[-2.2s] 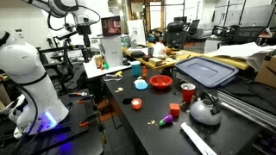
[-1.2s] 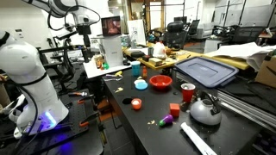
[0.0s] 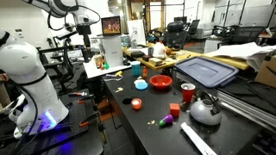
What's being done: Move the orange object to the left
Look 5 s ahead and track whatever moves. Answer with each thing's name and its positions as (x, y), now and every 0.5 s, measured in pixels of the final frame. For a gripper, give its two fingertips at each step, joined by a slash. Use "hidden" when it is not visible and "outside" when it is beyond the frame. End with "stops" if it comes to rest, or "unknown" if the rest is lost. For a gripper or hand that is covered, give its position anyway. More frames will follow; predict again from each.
gripper: (90, 53)/(89, 52) (91, 53)/(90, 52) (97, 52)/(95, 51) (108, 52)/(105, 52) (117, 55)/(113, 54) (121, 55)/(117, 54) (126, 55)/(122, 54) (132, 58)/(127, 57) (137, 66)/(133, 64) (145, 76)/(141, 72) (154, 82)/(150, 77)

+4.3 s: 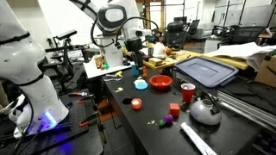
gripper: (142, 74)/(138, 70) (151, 80)/(148, 75) (154, 83)/(151, 78) (154, 84)/(151, 79) (160, 89)/(159, 82) (167, 99)/(166, 90) (170, 106)/(170, 96) (175, 111)/(174, 101) (177, 115)/(177, 104) stops

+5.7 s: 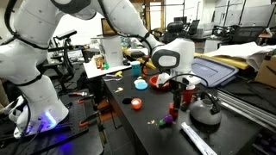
orange cube: (174, 110) (174, 110) (174, 109) (173, 108) (168, 103) (160, 96) (152, 89) (144, 85) (138, 84) (135, 83) (133, 82)
gripper: (176, 112)/(175, 102) (175, 112)/(174, 104) (174, 111)/(174, 105) (174, 110)/(173, 105) (168, 104)/(167, 100) (161, 96)/(159, 92) (153, 89)/(150, 86) (146, 84)/(143, 82) (140, 83)/(137, 81) (137, 83)/(134, 81) (135, 82)/(131, 80)

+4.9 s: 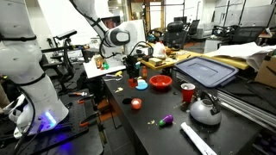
orange cube: (133, 83) (131, 81) (141, 91) (145, 91) stops
gripper: (135, 82)/(132, 80) (133, 79)/(129, 78) (141, 79)/(135, 76) (162, 99)/(157, 90) (184, 118)/(181, 108) (171, 96)/(170, 94) (158, 86)/(154, 81) (150, 88)/(144, 82) (148, 89)/(140, 84) (148, 88)/(139, 83) (149, 91)/(141, 85)

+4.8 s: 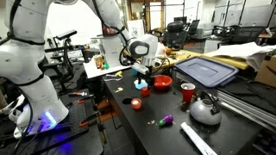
orange cube: (145, 91) (145, 91) (146, 92) (147, 92) (147, 92) (146, 92) (146, 91) (145, 85) (139, 74) (130, 71) (126, 77)
gripper: (148, 89)/(140, 84) (151, 93)/(142, 88) (150, 95)/(145, 91) (150, 95)/(145, 91) (150, 95)/(145, 91) (150, 95)/(143, 90) (147, 93)/(143, 90) (150, 90)/(145, 87) (144, 75)/(139, 74) (133, 71)/(128, 71) (129, 80)/(124, 79)

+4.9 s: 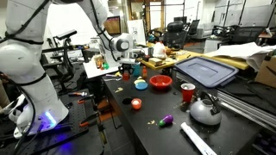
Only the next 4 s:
orange cube: (126, 76) (125, 79) (125, 81) stops
gripper: (129, 78)/(124, 78) (129, 84)/(121, 83) (132, 80)/(122, 80) (137, 74)/(126, 74) (145, 71)/(135, 70) (155, 68)/(144, 67) (162, 64)/(152, 63) (165, 57)/(155, 56) (165, 51)/(155, 50)

